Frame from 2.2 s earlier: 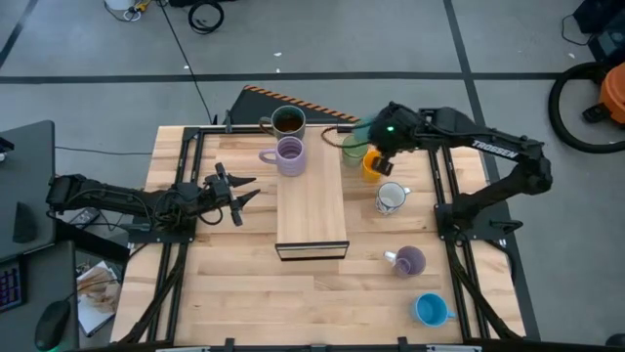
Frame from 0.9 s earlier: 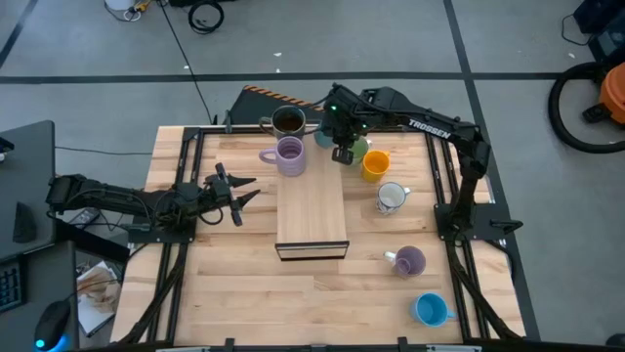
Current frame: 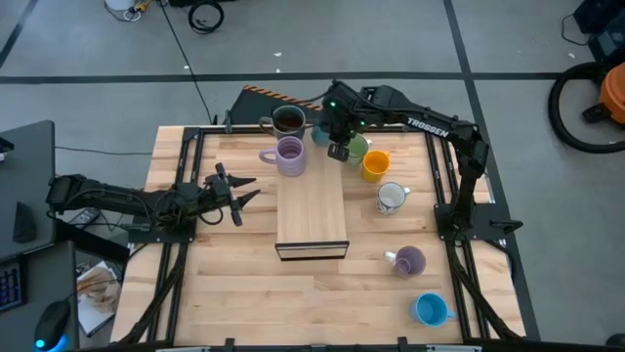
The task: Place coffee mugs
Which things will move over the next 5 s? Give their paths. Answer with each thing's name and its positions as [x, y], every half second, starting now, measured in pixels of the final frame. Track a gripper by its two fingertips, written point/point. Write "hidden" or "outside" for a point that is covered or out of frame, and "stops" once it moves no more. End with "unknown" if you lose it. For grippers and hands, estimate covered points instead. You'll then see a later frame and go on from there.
robot's right gripper: [329, 139]/[330, 137] [325, 136]/[326, 131] [321, 132]/[323, 125] [325, 127]/[326, 120] [356, 116]/[357, 109] [356, 111]/[358, 104] [348, 121]/[350, 114] [354, 123]/[356, 116] [374, 140]/[376, 133] [385, 169]/[387, 162] [392, 205]/[389, 197]

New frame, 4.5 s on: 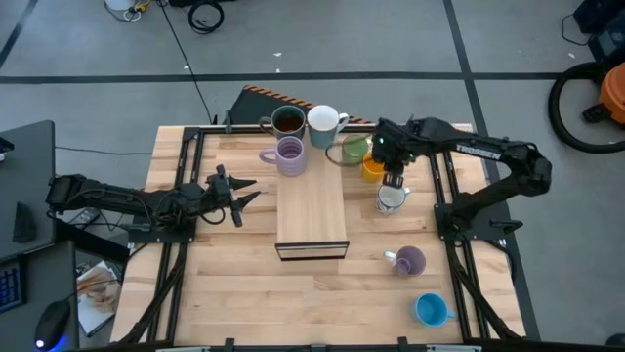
white patterned mug: [392, 198] hidden hidden hidden [376, 183] [356, 172] [333, 157] [326, 150] stops
robot's right gripper: [385, 169]/[387, 162] [392, 205]/[389, 197] [403, 211]/[401, 204] [398, 211]/[397, 210] [387, 204]/[387, 203] [364, 181]/[364, 180] [336, 165]/[336, 164] [330, 163]/[330, 162] [332, 164]/[331, 161] [329, 163]/[329, 160] [327, 161]/[326, 158]

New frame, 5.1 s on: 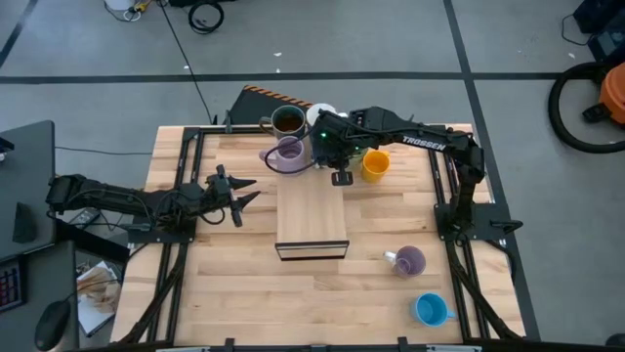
robot's right gripper: [327, 161]/[326, 158] [325, 164]/[324, 156] [326, 159]/[325, 151] [341, 155]/[341, 146] [368, 164]/[370, 156] [386, 170]/[385, 163] [392, 164]/[388, 159] [388, 164]/[383, 159] [392, 155]/[387, 151] [393, 164]/[388, 160] [392, 171]/[387, 167]

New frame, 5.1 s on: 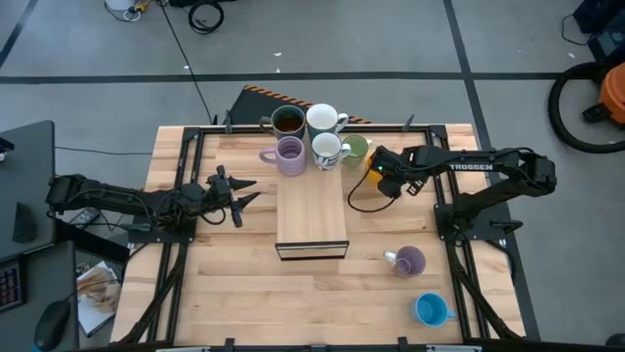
yellow mug: [379, 170] [374, 170] [375, 174] [380, 179] [381, 183] [381, 184] [380, 184] [379, 187] [381, 188] [376, 187] [361, 187]
robot's right gripper: [391, 174]/[386, 170] [383, 179]/[383, 179] [380, 186]/[380, 185] [378, 192]/[379, 190] [376, 193]/[377, 188] [376, 194]/[378, 189] [374, 199]/[377, 188] [374, 202]/[376, 193] [377, 200]/[377, 200] [374, 199]/[374, 198] [362, 194]/[362, 193]

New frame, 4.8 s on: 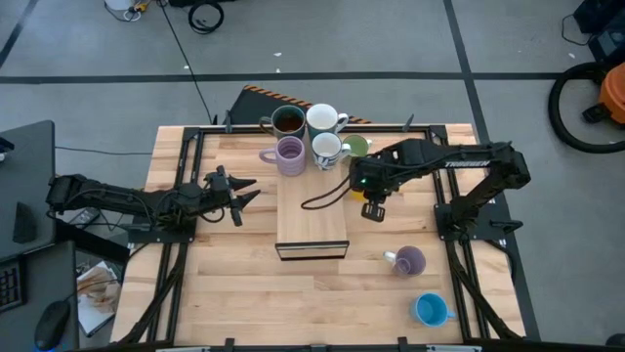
yellow mug: [367, 185] [353, 190] [338, 195] [323, 199] stops
robot's left gripper: [256, 181]/[260, 190] [256, 180]/[260, 189] [256, 180]/[260, 189] [258, 183]/[260, 193] [276, 189]/[277, 200] [289, 190]/[290, 201] [290, 192]/[291, 203] [290, 199]/[290, 209] [295, 202]/[296, 213] [300, 202]/[301, 212] [302, 202]/[303, 213]
robot's right gripper: [366, 195]/[366, 194] [353, 200]/[353, 199] [341, 214]/[340, 212] [337, 208]/[336, 207] [337, 211]/[336, 211] [342, 209]/[340, 208] [337, 199]/[331, 197] [350, 185]/[345, 180] [352, 191]/[350, 188] [345, 205]/[343, 198] [340, 216]/[336, 197]

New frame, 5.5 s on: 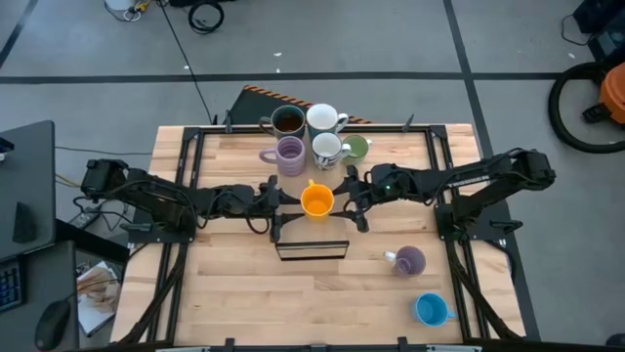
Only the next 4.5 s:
yellow mug: [316, 200] [311, 199] [311, 196] [311, 195] [311, 195] [311, 195] [311, 195] [301, 188] [292, 182] [289, 181]
robot's left gripper: [303, 203]/[304, 214] [303, 215]/[303, 226] [302, 220]/[301, 231] [286, 208]/[289, 220] [288, 199]/[292, 209] [293, 196]/[296, 207] [294, 199]/[295, 205] [287, 194]/[288, 198] [275, 185]/[276, 189] [274, 183]/[275, 187]
robot's right gripper: [329, 212]/[327, 195] [329, 199]/[328, 182] [333, 199]/[333, 182] [334, 206]/[334, 189] [334, 210]/[333, 192] stops

